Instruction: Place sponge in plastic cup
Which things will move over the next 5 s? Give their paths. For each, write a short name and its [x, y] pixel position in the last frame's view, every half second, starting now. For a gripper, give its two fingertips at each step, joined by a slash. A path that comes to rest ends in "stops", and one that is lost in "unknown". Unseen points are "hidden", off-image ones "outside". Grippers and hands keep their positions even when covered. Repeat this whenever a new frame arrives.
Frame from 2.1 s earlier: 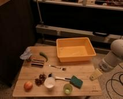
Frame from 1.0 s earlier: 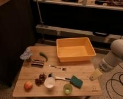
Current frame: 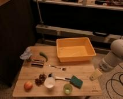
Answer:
robot's right gripper: [92, 78]/[99, 72] [92, 78]/[99, 72] [92, 78]/[99, 72] [92, 78]/[99, 72] [91, 78]/[98, 72] [89, 79]/[97, 71] [85, 83]/[92, 74] [82, 87]/[88, 77] [81, 88]/[87, 77] [79, 86]/[85, 76] [77, 84]/[82, 73]

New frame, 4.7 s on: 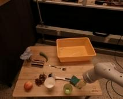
green sponge: [76, 82] [76, 82] [76, 82] [76, 82] [75, 82] [77, 80] [79, 78] [78, 80] [75, 84] [71, 86] [68, 87]
robot's right gripper: [77, 85]/[82, 74] [77, 83]/[82, 73] [77, 85]/[82, 75] [77, 87]/[81, 77] [77, 86]/[79, 81] [80, 83]/[81, 82] [83, 77]/[84, 76] [82, 81]/[82, 80] [80, 84]/[80, 83] [76, 86]/[76, 85] [72, 86]/[72, 85]

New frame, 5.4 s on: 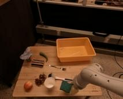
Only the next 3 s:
robot's right gripper: [71, 86]/[71, 85] [71, 86]/[71, 85] [72, 88]/[72, 83] [71, 92]/[73, 79] [70, 93]/[73, 78] [70, 93]/[73, 78] [78, 87]/[79, 75]

